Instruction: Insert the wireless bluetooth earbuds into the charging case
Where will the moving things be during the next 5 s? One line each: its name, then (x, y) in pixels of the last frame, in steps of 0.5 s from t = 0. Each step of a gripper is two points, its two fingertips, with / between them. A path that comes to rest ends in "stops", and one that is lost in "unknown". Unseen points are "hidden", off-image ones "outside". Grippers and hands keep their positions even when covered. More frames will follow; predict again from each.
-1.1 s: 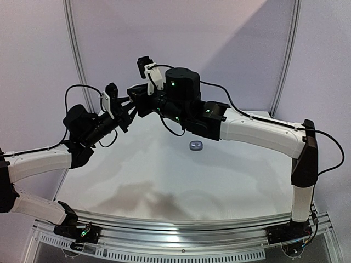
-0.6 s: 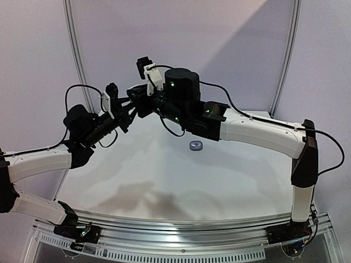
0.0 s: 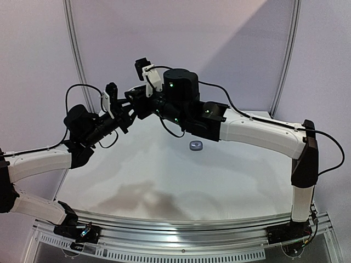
white earbud charging case: (137, 95) (137, 95) (137, 95) (137, 95) (137, 94) (146, 110) (148, 118) (148, 118) (147, 110) (145, 107) (145, 106)
robot's left gripper: (139, 99)/(143, 103) (140, 100)/(143, 103) (140, 100)/(143, 103) (140, 100)/(143, 103) (139, 99)/(143, 102) (147, 111)/(149, 118) (148, 116)/(151, 123) (149, 118)/(151, 124) (150, 113)/(149, 117) (149, 111)/(148, 114) (149, 110)/(147, 113)
robot's right gripper: (126, 95)/(135, 91) (124, 97)/(136, 91) (122, 99)/(137, 91) (123, 98)/(139, 89) (127, 96)/(142, 87) (140, 69)/(156, 63) (141, 107)/(153, 101) (153, 100)/(166, 93) (157, 106)/(161, 100) (149, 108)/(152, 105) (148, 108)/(150, 106)

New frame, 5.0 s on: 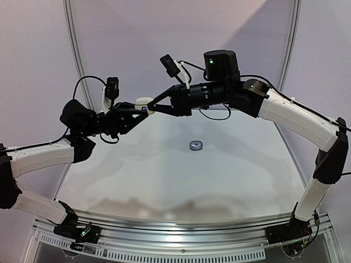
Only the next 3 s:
white earbud charging case: (145, 106) (165, 108) (218, 131) (215, 143) (216, 145) stops
robot's left gripper: (149, 110)/(147, 113) (150, 106)/(152, 121) (148, 113)/(155, 129) (148, 115)/(155, 132) (148, 116)/(155, 132) (148, 116)/(155, 132) (144, 114)/(154, 129)
robot's right gripper: (148, 108)/(150, 106) (169, 107)/(171, 106) (220, 128)/(222, 130) (216, 139)/(219, 141) (217, 141)/(219, 143) (218, 140)/(222, 144) (225, 125)/(238, 131)

